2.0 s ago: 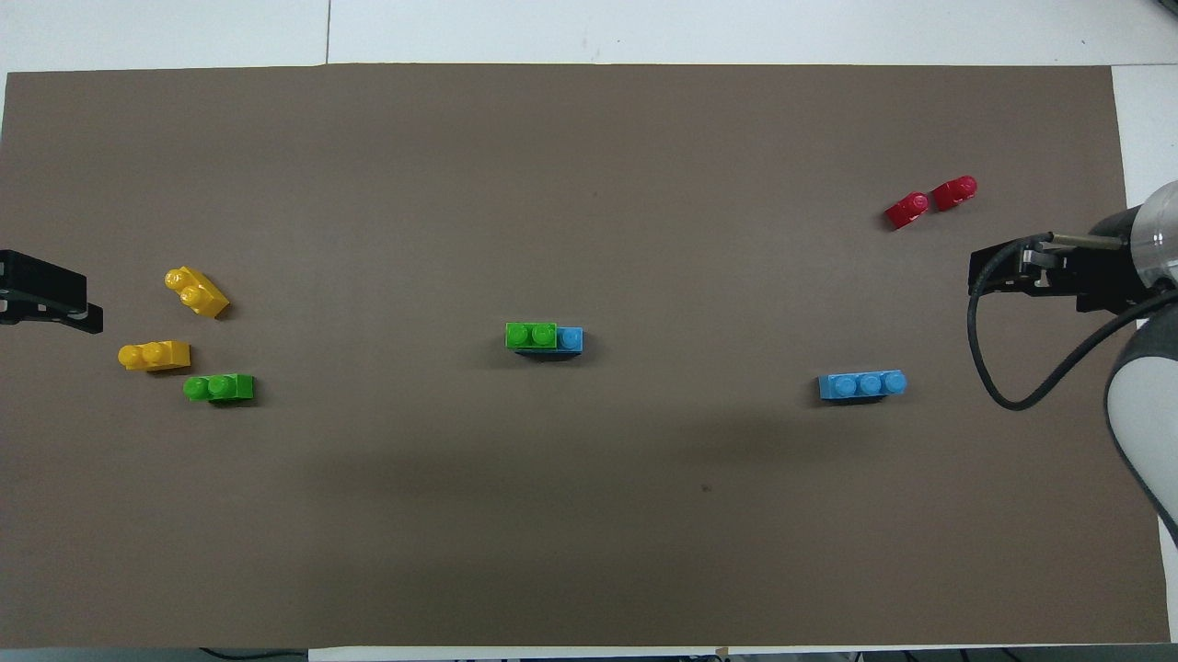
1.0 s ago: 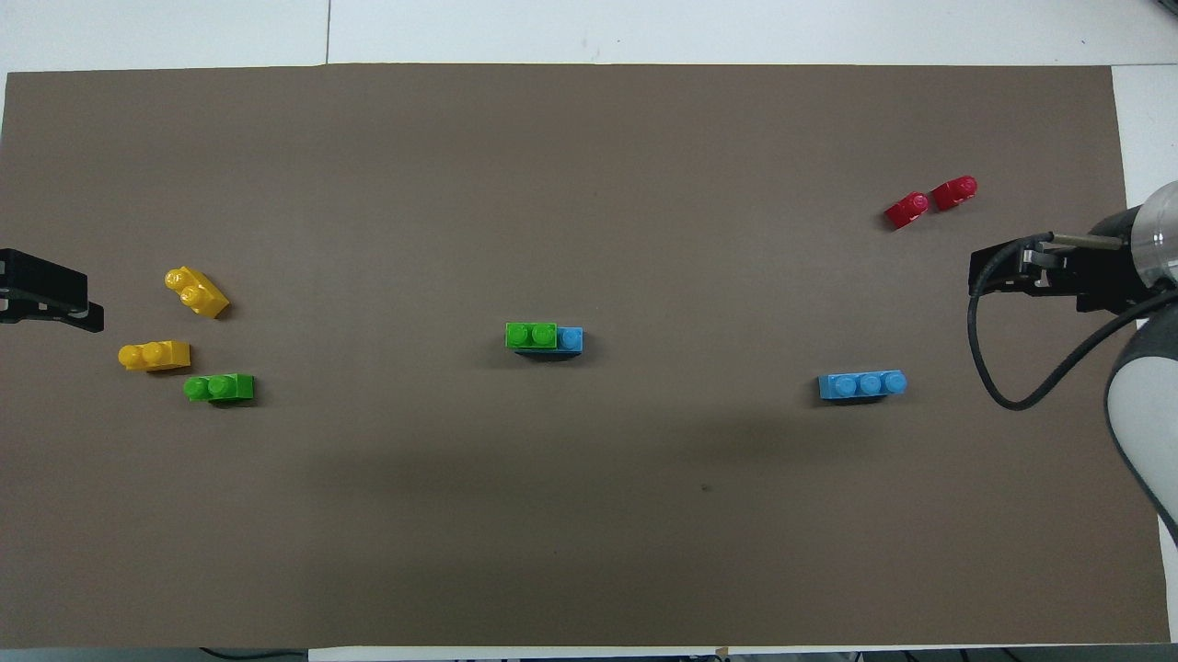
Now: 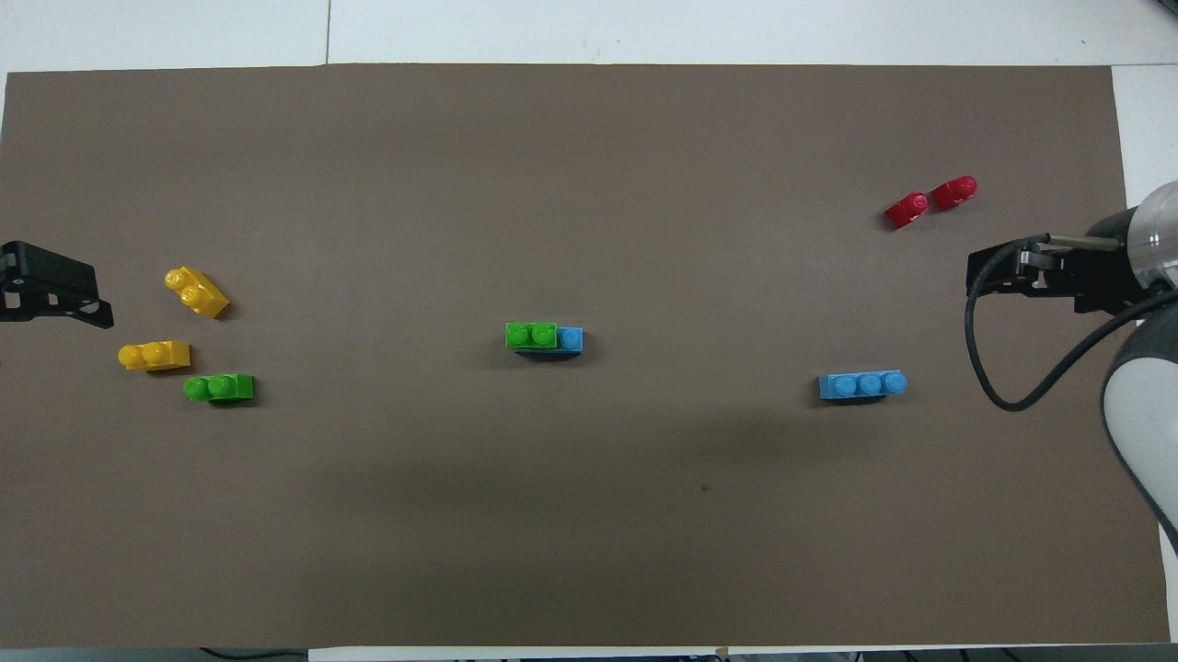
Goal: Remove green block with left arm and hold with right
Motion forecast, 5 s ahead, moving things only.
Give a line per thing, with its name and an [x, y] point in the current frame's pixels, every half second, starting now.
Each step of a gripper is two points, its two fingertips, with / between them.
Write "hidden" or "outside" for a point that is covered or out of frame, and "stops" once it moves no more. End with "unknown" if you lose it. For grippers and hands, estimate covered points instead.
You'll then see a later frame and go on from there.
robot's left gripper: [108, 314]/[2, 358] [239, 289]/[175, 371] [310, 298]/[289, 390] [370, 301]/[368, 389] [435, 303]/[441, 381] [454, 300]/[465, 374] [452, 299]/[465, 373] [451, 302]/[467, 376] [489, 321]/[506, 392] [497, 317]/[515, 385] [502, 314]/[520, 380]
robot's right gripper: [1075, 300]/[974, 286] [1015, 321]/[921, 290] [913, 345]/[838, 292] [795, 347]/[743, 282] [687, 347]/[662, 275] [615, 351]/[607, 280] [594, 353]/[589, 285] [590, 354]/[584, 288] [579, 359]/[572, 295] [575, 361]/[568, 297] [571, 349]/[567, 305]

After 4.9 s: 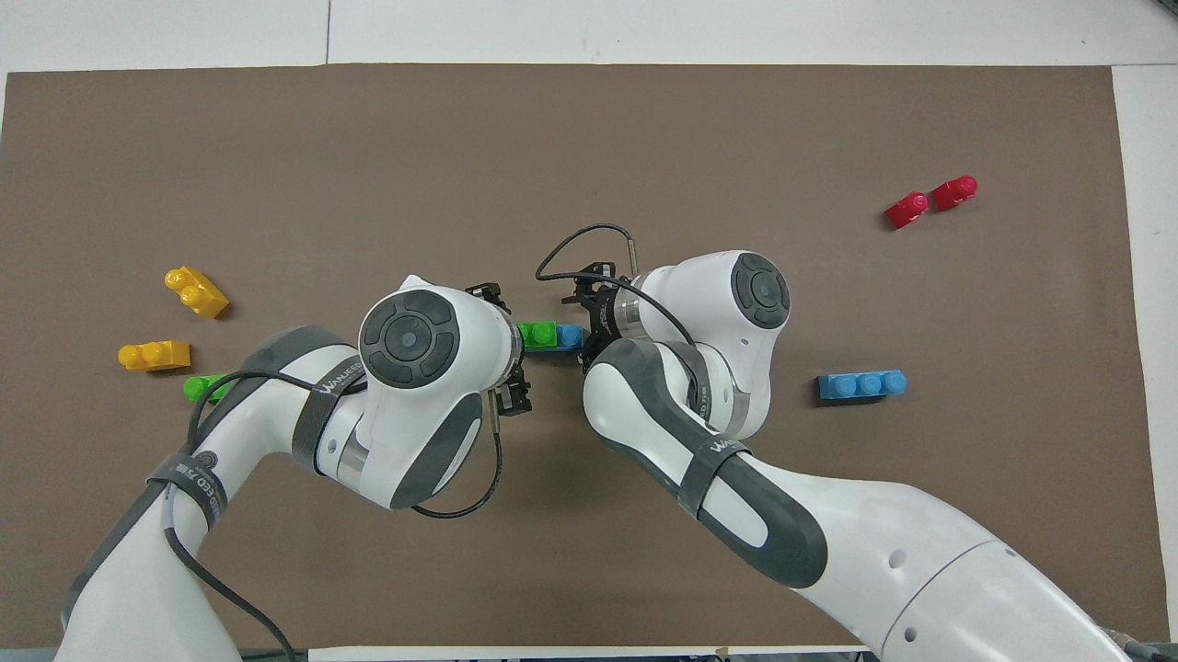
green block: [532, 335] [532, 327] [530, 329] [529, 328] [528, 324] [516, 314] [481, 302] [400, 294] [309, 302] [279, 307] [283, 307]
long blue block: [547, 340] [547, 329] [543, 329] [541, 329] [539, 327] [537, 326] [539, 325] [593, 293] [720, 259] [830, 259] [867, 279]
robot's left gripper: [501, 314]/[519, 381] [514, 316]/[532, 381] [518, 314]/[536, 376] [523, 315]/[538, 366] [523, 314]/[531, 340] [508, 307]/[516, 332] [460, 281]/[469, 308] [365, 275]/[366, 303] [279, 288]/[270, 313] stops
robot's right gripper: [573, 352]/[568, 302] [567, 339]/[565, 316] [563, 338]/[561, 315] [562, 339]/[561, 315] [562, 339]/[560, 315] [553, 334]/[552, 310] [559, 335]/[557, 312] [634, 291]/[631, 267] [768, 256]/[760, 232] [868, 261]/[858, 238] [885, 282]/[876, 260]

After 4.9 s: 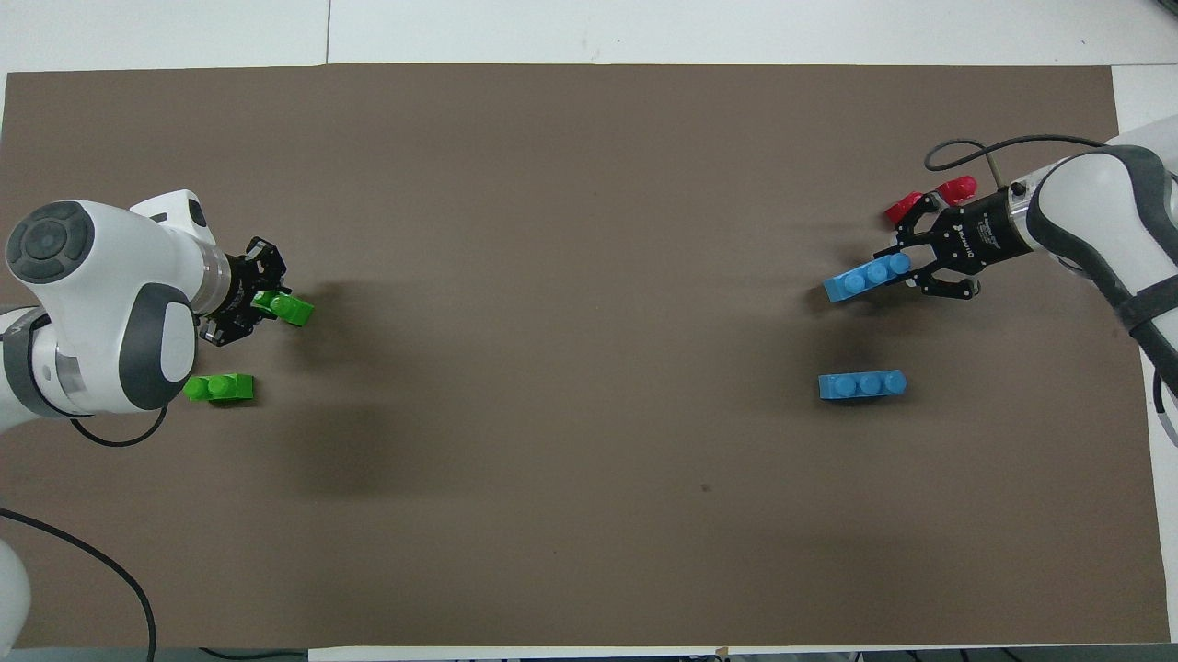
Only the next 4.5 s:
robot's left gripper: [280, 288]/[268, 310] [281, 287]/[267, 308] [276, 270]/[239, 320] [228, 255]/[171, 311] [166, 300]/[80, 338] [105, 298]/[1, 331] [116, 316]/[13, 347] [108, 308]/[2, 329] [107, 308]/[1, 326] [105, 302]/outside
robot's right gripper: [886, 279]/[876, 257] [873, 293]/[864, 272] [872, 296]/[863, 273] [879, 283]/[856, 231] [897, 267]/[869, 211] [929, 263]/[889, 207] [1005, 269]/[930, 220] [1072, 278]/[976, 263] [1098, 296]/[997, 292] [1113, 297]/[1010, 293]

